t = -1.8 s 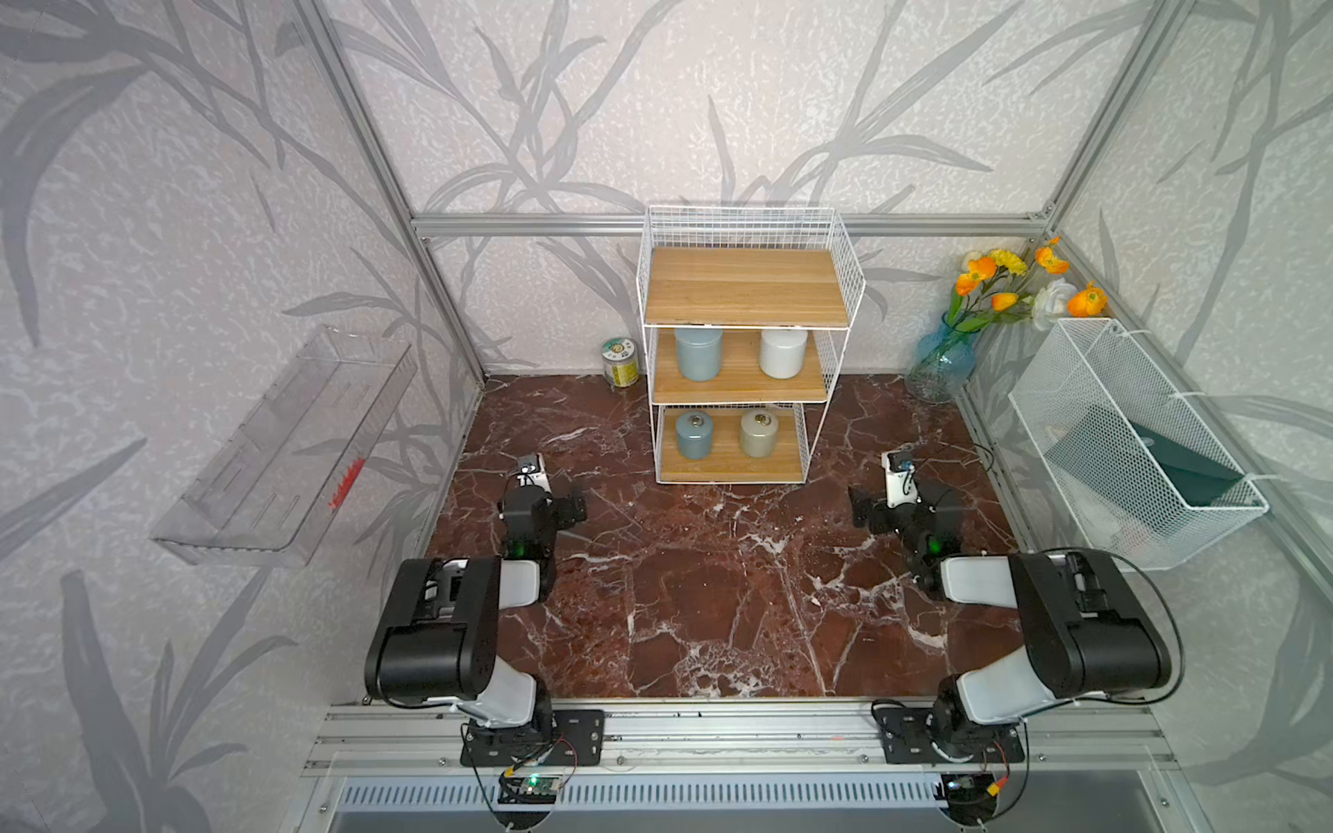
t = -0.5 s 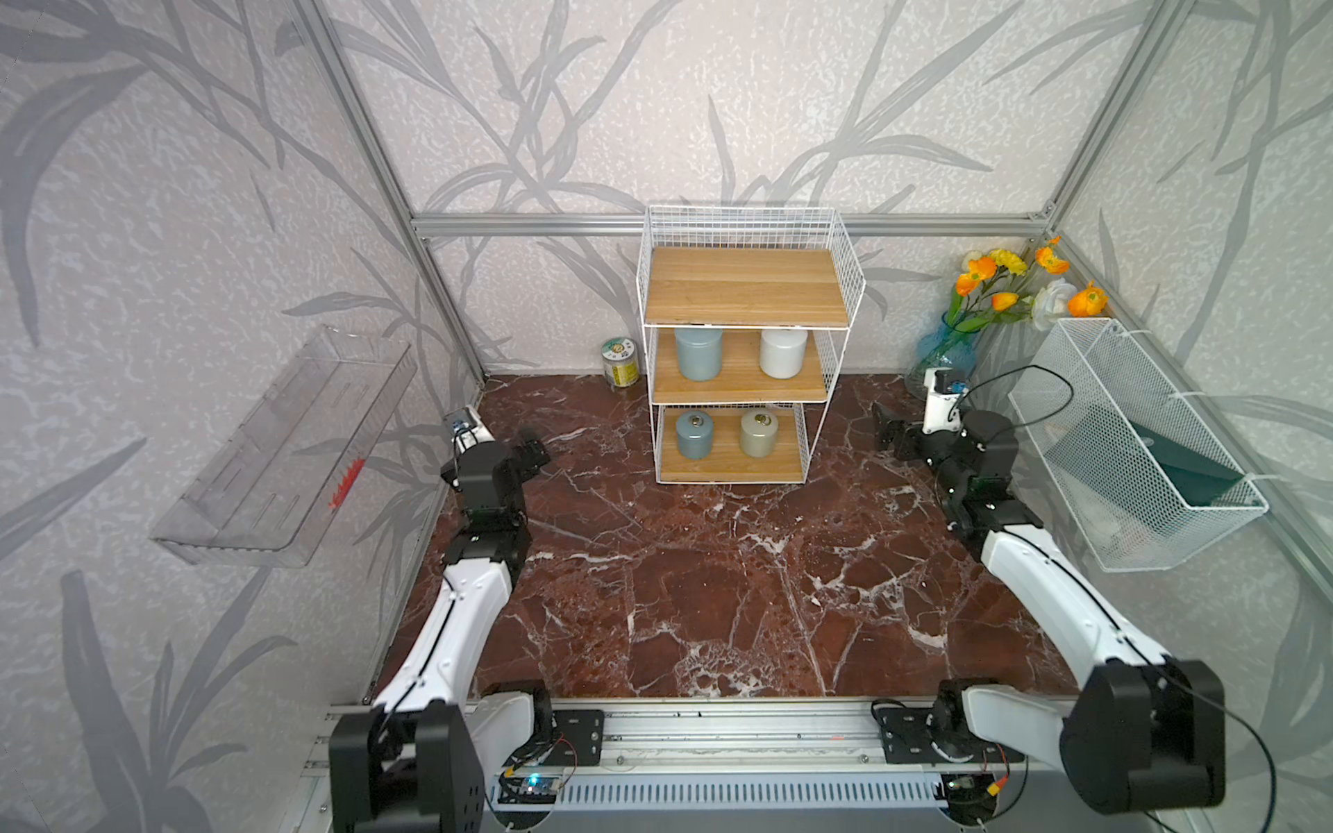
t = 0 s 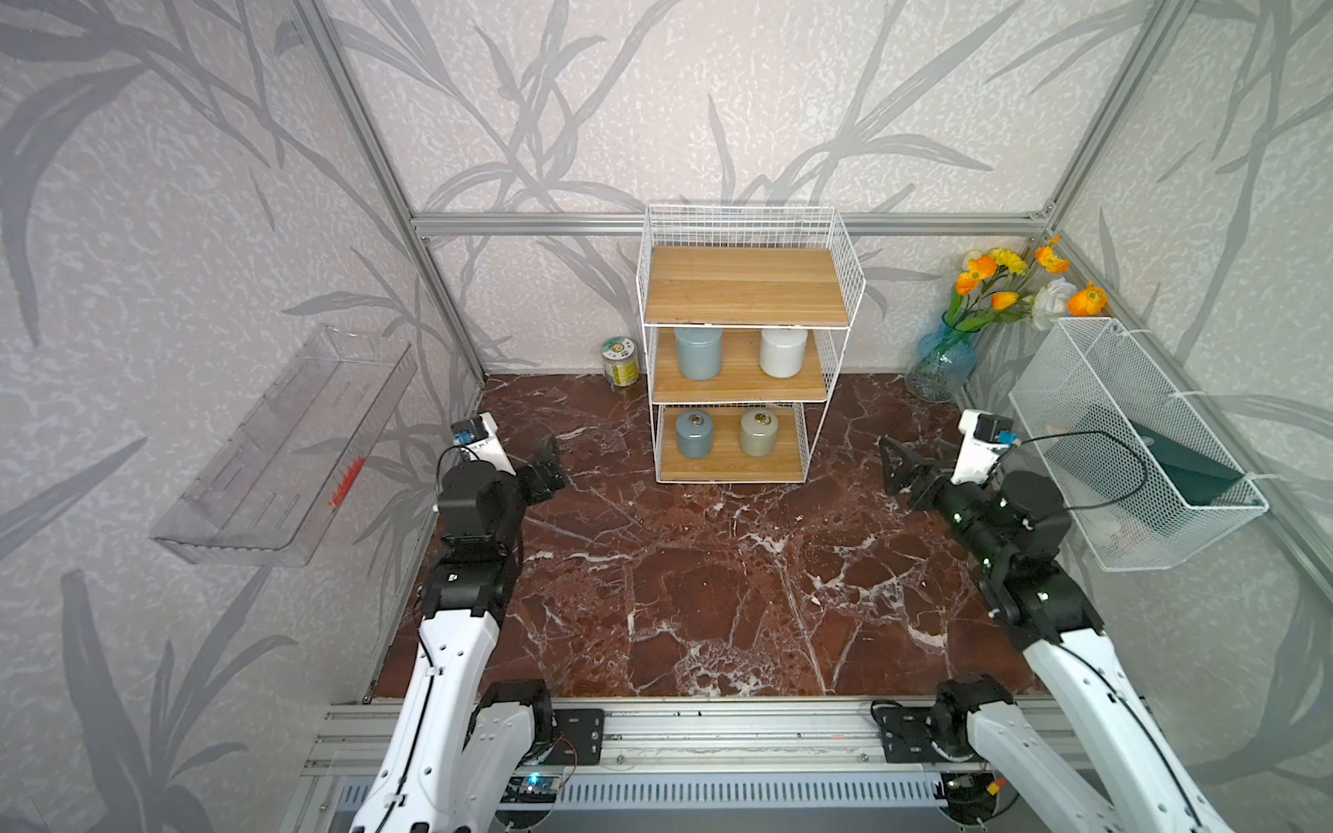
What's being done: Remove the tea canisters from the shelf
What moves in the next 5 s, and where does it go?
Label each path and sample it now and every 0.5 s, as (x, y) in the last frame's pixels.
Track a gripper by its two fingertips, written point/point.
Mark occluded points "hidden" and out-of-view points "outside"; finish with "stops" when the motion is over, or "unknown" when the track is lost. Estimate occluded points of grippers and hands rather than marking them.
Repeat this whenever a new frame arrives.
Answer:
robot's left gripper: (505, 455)/(554, 440) (547, 474)/(597, 467) (550, 480)/(602, 475) (549, 486)/(602, 480) stops
robot's right gripper: (882, 441)/(931, 443) (800, 505)/(854, 486) (755, 478)/(812, 462) (733, 466)/(788, 458) (744, 459)/(794, 458) (732, 466)/(779, 459) (734, 438)/(780, 436) (734, 433)/(779, 432) (741, 438)/(785, 436) stops

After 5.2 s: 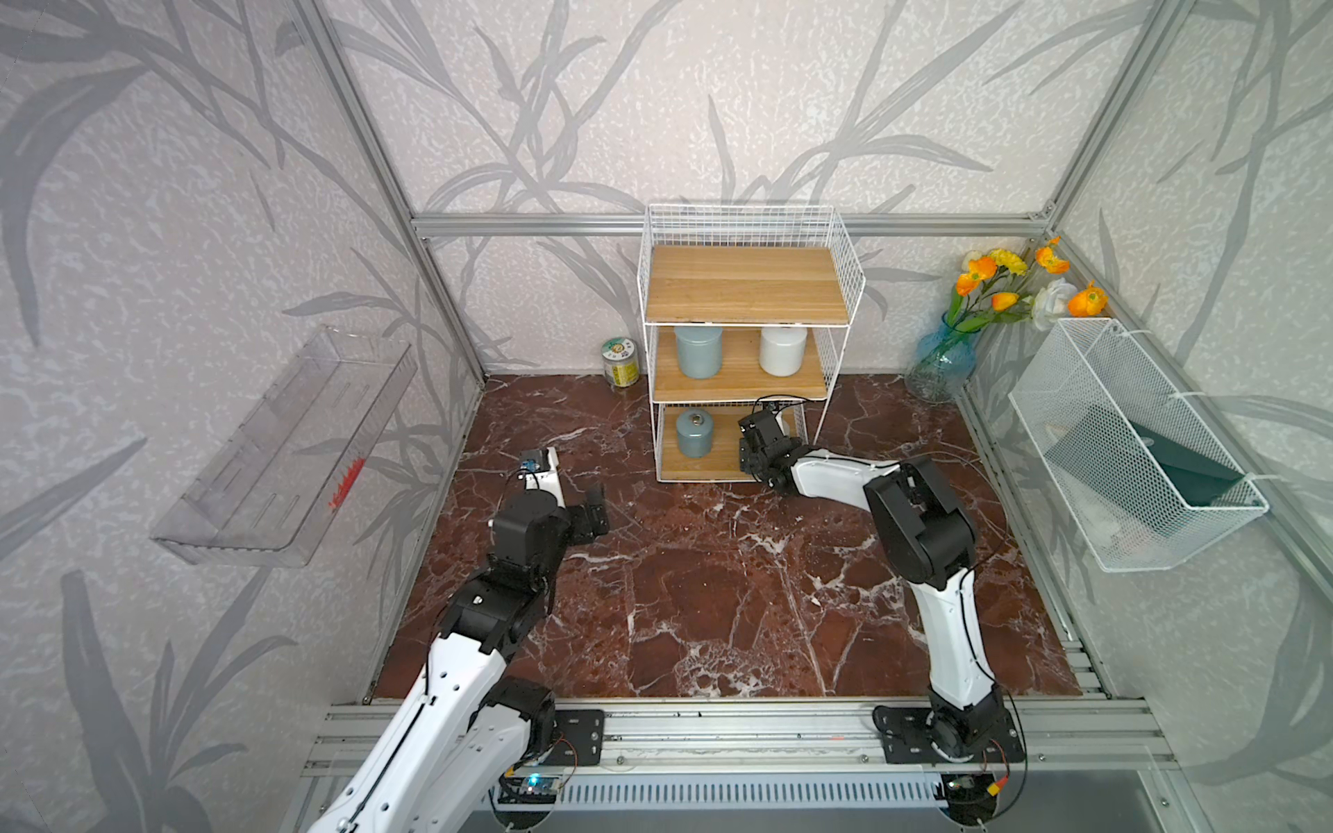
robot's right gripper: (750, 447)/(785, 447) (738, 483)/(774, 476) (762, 503)/(802, 499) (822, 517)/(865, 524) (851, 515)/(894, 527) (848, 527)/(891, 539) (843, 522)/(886, 535) (843, 525)/(892, 539) (838, 525)/(891, 539) (831, 528)/(887, 539) (778, 526)/(834, 523)

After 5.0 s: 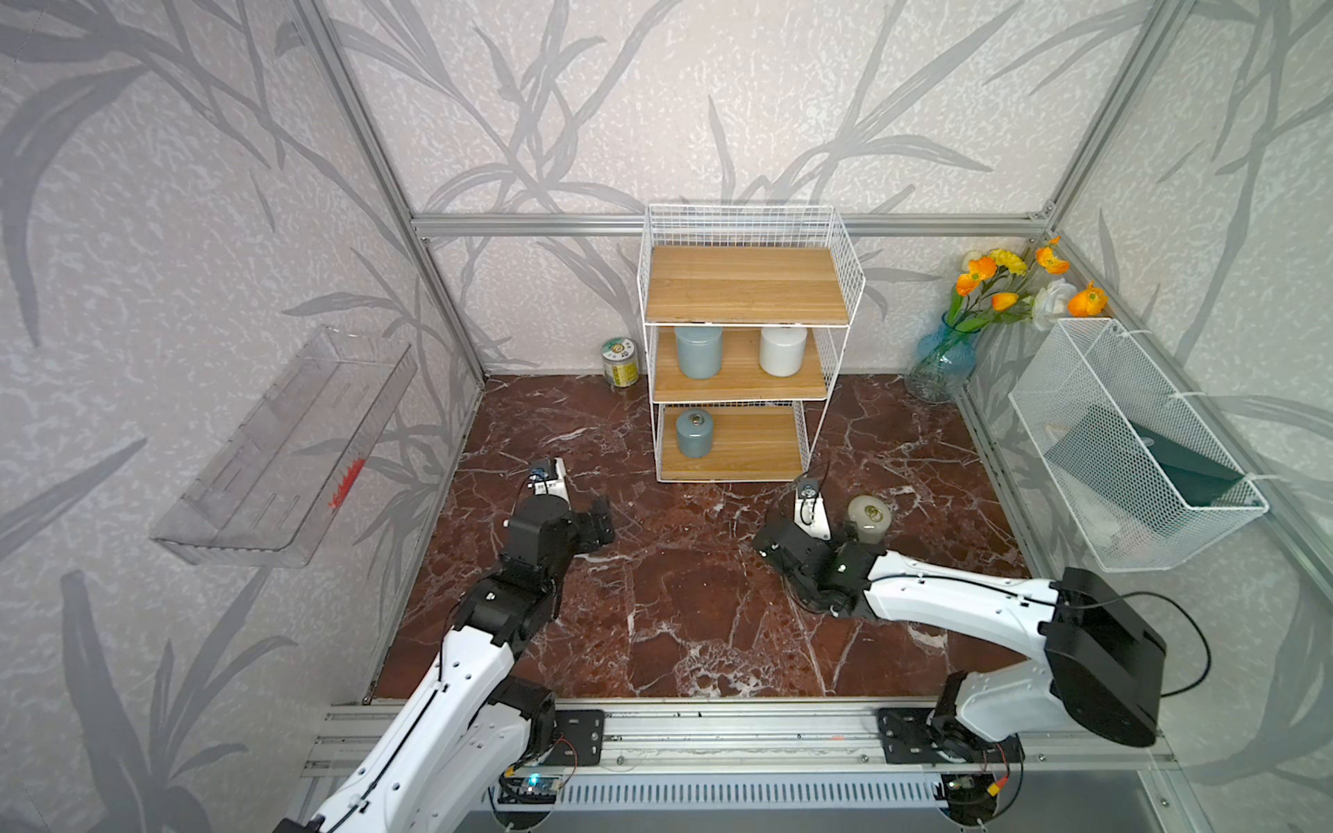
robot's right gripper: (783, 526)/(838, 524) (709, 505)/(758, 492) (674, 470)/(720, 458) (681, 457)/(725, 446) (671, 448)/(713, 436) (672, 450)/(714, 438) (679, 445)/(714, 436) (694, 456)/(727, 449) (688, 466)/(730, 455) (672, 433)/(714, 423) (678, 436)/(718, 426)

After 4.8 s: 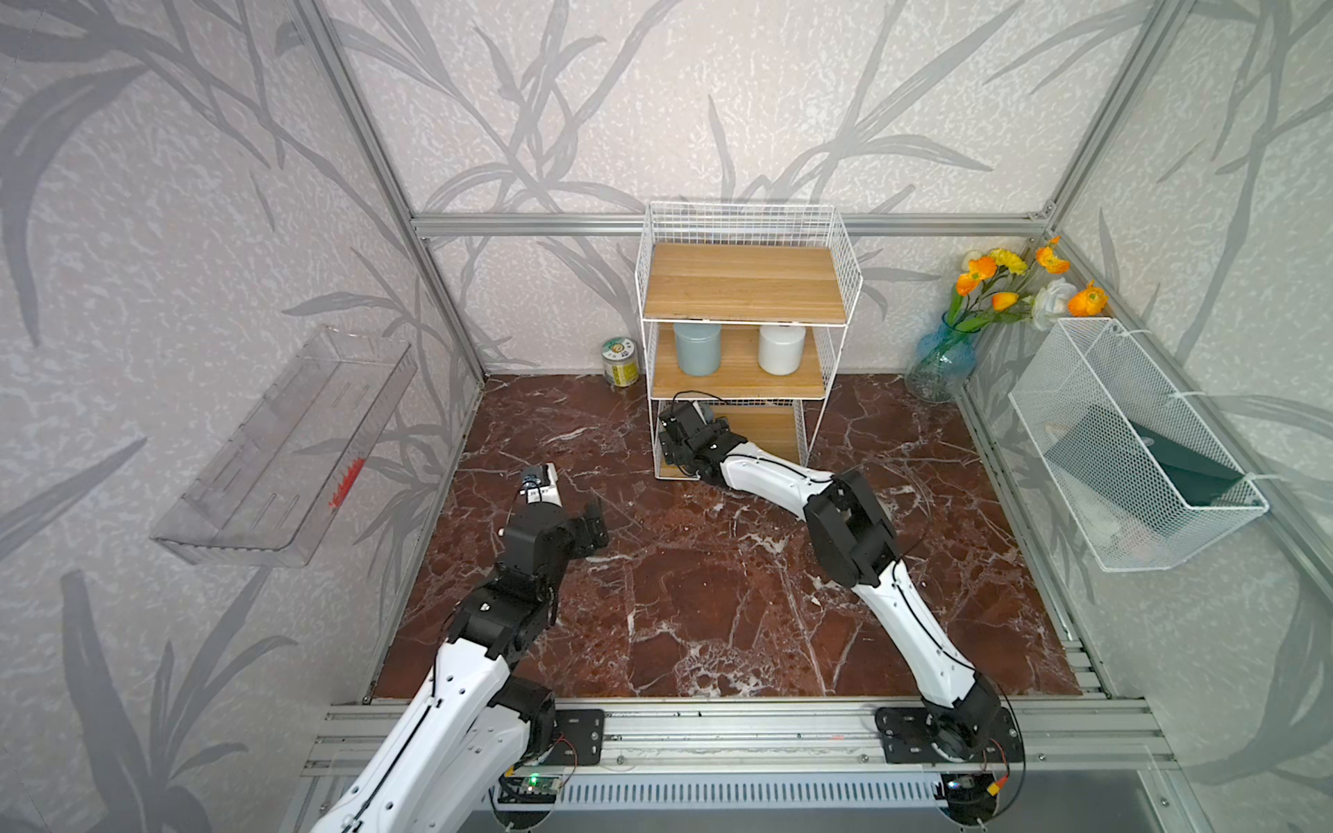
robot's left gripper: (546, 510)/(599, 501) (547, 511)/(599, 502) (547, 511)/(599, 502) (548, 511)/(600, 503) (574, 514)/(623, 511) (646, 523)/(692, 532) (687, 502)/(732, 509) (711, 458)/(757, 462) (700, 436)/(747, 436) (688, 429)/(734, 428) (687, 428)/(732, 427)
robot's right gripper: (675, 436)/(716, 426) (682, 434)/(716, 426) (691, 441)/(723, 434) (705, 460)/(741, 452) (724, 486)/(766, 479) (758, 493)/(805, 488) (794, 508)/(844, 503) (800, 516)/(851, 510) (794, 517)/(844, 510) stops

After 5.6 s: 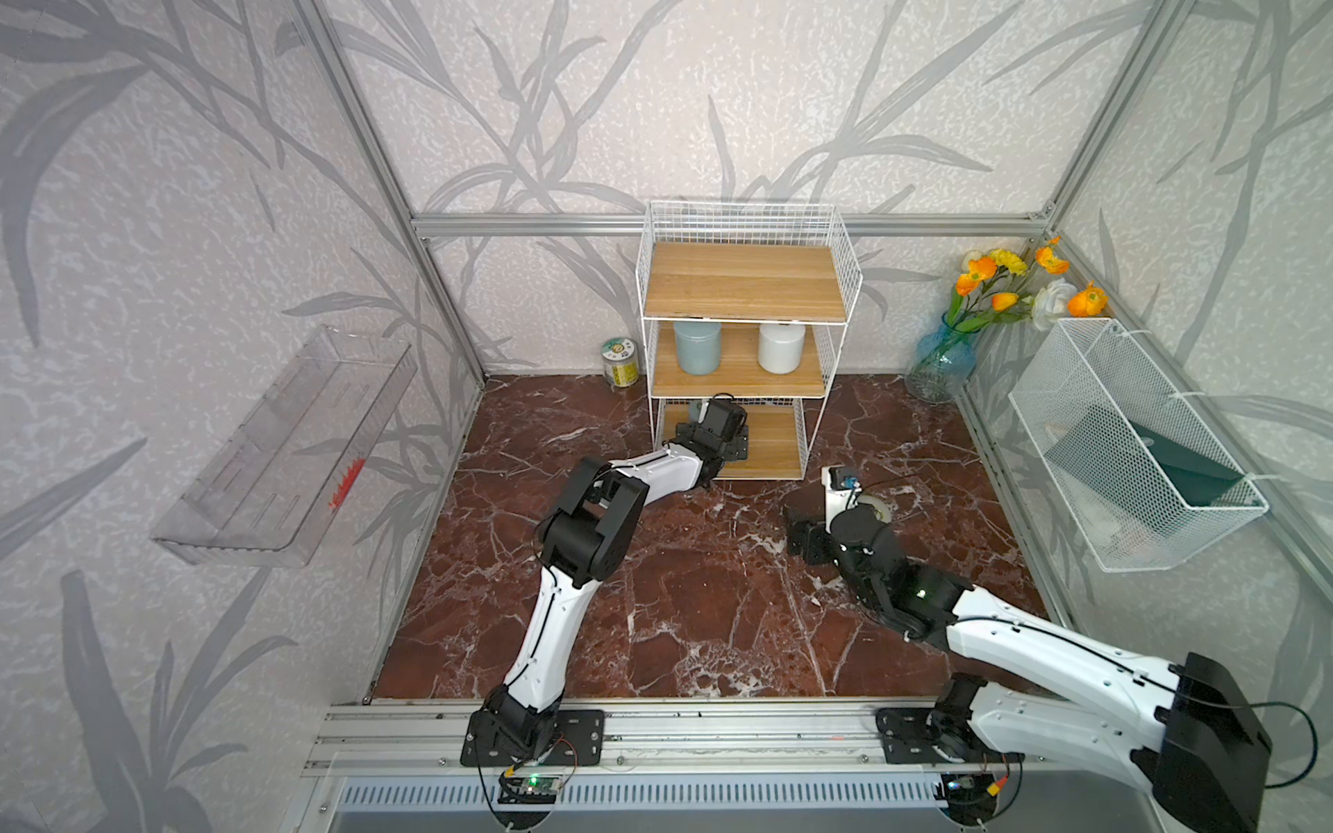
robot's left gripper: (689, 430)/(733, 431) (691, 431)/(729, 431) (696, 442)/(717, 442) (709, 467)/(711, 467) (675, 479)/(686, 480) (608, 501)/(641, 497) (594, 512)/(630, 507) (592, 514)/(629, 510) (586, 520)/(622, 515) stops
robot's right gripper: (785, 510)/(835, 503) (782, 509)/(832, 501) (780, 511)/(829, 503) (762, 514)/(803, 506) (718, 494)/(751, 496) (695, 471)/(717, 489) (692, 432)/(711, 453) (701, 415)/(724, 434) (698, 407)/(726, 422) (700, 392)/(729, 407) (700, 390)/(731, 402)

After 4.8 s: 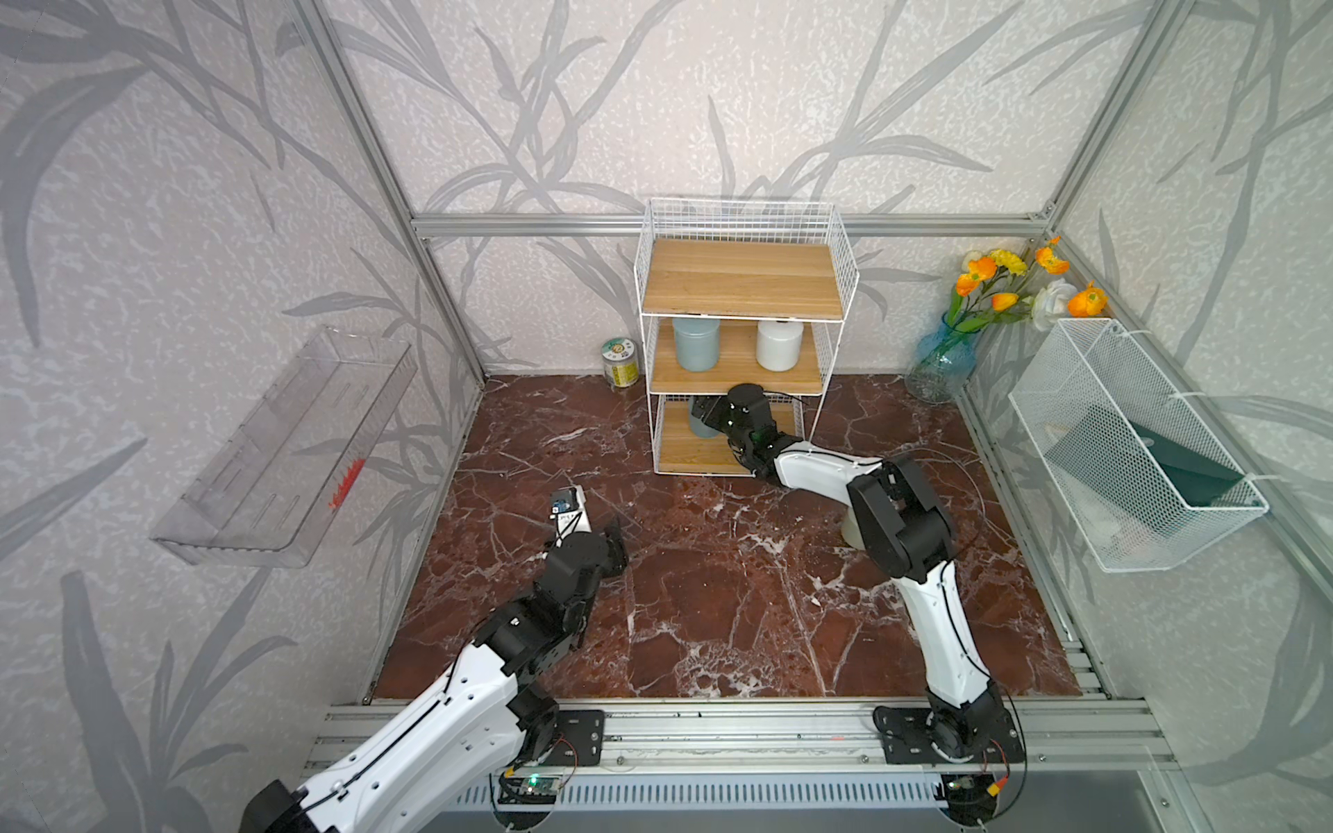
small blue tea canister: (706, 416) (704, 414) (702, 411) (701, 409) (700, 408) (700, 408) (699, 407) (692, 406) (679, 406) stops
robot's left gripper: (579, 525)/(617, 518) (578, 528)/(616, 521) (579, 531)/(617, 524) (579, 528)/(618, 521) (573, 520)/(610, 509) (573, 519)/(610, 508) (574, 518)/(610, 507) (576, 522)/(612, 511) (579, 523)/(615, 512) (567, 511)/(601, 496) (579, 437)/(595, 423)
robot's right gripper: (698, 388)/(727, 403) (697, 387)/(728, 398) (691, 395)/(719, 403) (686, 427)/(715, 431) (703, 434)/(719, 438) (704, 428)/(712, 433) (717, 416)/(724, 422) (714, 387)/(721, 392) (695, 388)/(704, 393) (695, 400)/(703, 404) (692, 407)/(702, 410)

